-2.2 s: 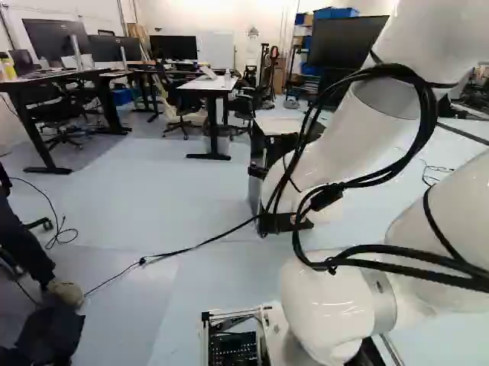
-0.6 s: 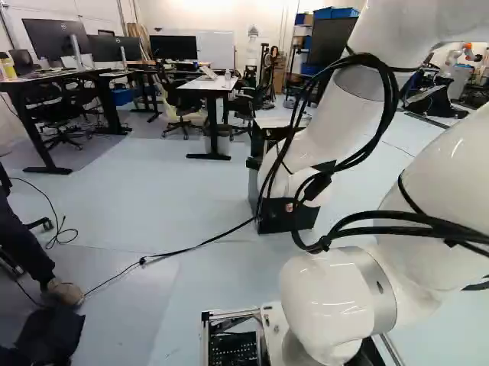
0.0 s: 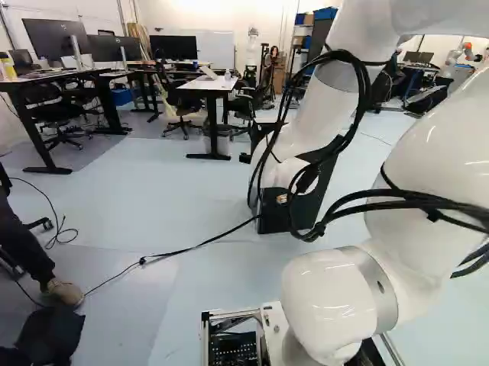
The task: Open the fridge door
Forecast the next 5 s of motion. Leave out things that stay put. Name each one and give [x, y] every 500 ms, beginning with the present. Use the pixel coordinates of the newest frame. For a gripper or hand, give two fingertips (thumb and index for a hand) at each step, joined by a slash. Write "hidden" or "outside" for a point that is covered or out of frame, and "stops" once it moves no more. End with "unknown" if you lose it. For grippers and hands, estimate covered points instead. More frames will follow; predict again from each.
robot gripper: [241, 157]/[280, 163] [233, 151]/[270, 158] [232, 146]/[264, 154] [235, 141]/[262, 154] [241, 139]/[261, 155] [249, 139]/[262, 157] [256, 138]/[265, 157] [259, 136]/[267, 155] [263, 135]/[270, 153] [265, 135]/[272, 152] [267, 135]/[272, 152]

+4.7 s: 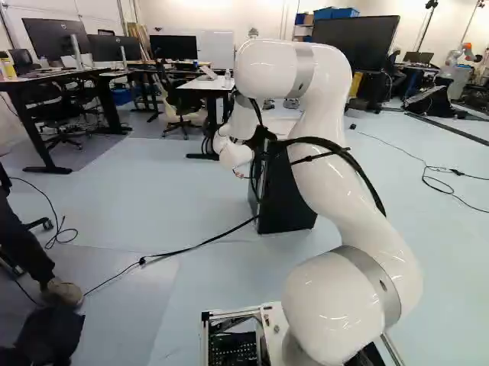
black mini fridge door: [296, 184] [296, 184] [296, 184] [296, 184] [296, 184] [297, 186] [300, 191] [306, 196] [318, 201] [329, 204] [334, 204]
long black cable: [149, 259] [149, 259] [149, 259] [149, 259] [149, 259] [149, 259] [149, 259] [150, 258] [155, 260] [160, 270] [163, 278]
robot gripper: [266, 135]/[272, 152] [267, 135]/[273, 152] [269, 135]/[274, 151] [273, 135]/[278, 150] [277, 136]/[282, 151] [283, 139]/[288, 153] [291, 145]/[296, 160] [302, 155]/[307, 170] [315, 164]/[319, 181] [325, 169]/[328, 186] [329, 169]/[332, 186]

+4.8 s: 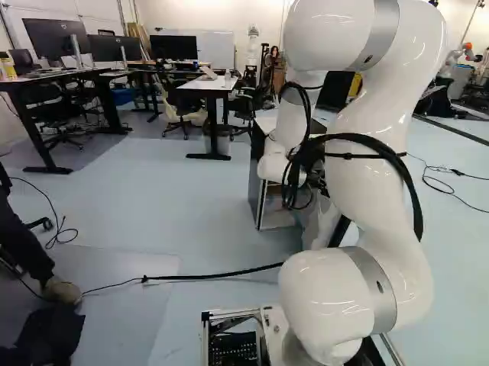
black mini fridge door: [333, 204] [334, 204] [335, 204] [336, 204] [344, 204] [351, 203] [356, 202] stops
long black cable: [163, 278] [164, 278] [164, 278] [165, 278] [172, 281] [181, 285] [188, 285] stops
robot gripper: [328, 170]/[331, 187] [332, 167]/[334, 184] [336, 165]/[337, 182] [340, 162]/[340, 179] [352, 162]/[351, 178] [364, 159]/[364, 176] [373, 158]/[371, 175] [370, 157]/[369, 173] [360, 154]/[362, 171] [351, 154]/[356, 170] [344, 153]/[352, 170]

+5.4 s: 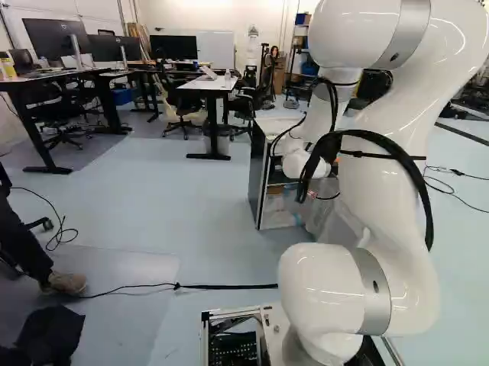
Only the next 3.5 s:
robot gripper: [343, 153]/[352, 170] [336, 152]/[350, 168] [322, 149]/[345, 166] [298, 149]/[331, 163] [278, 153]/[319, 163] [262, 160]/[304, 169] [253, 167]/[297, 174] [251, 169]/[294, 175]
human hand: outside [22, 187]/[21, 196] [12, 191]/[9, 201] outside outside outside outside outside

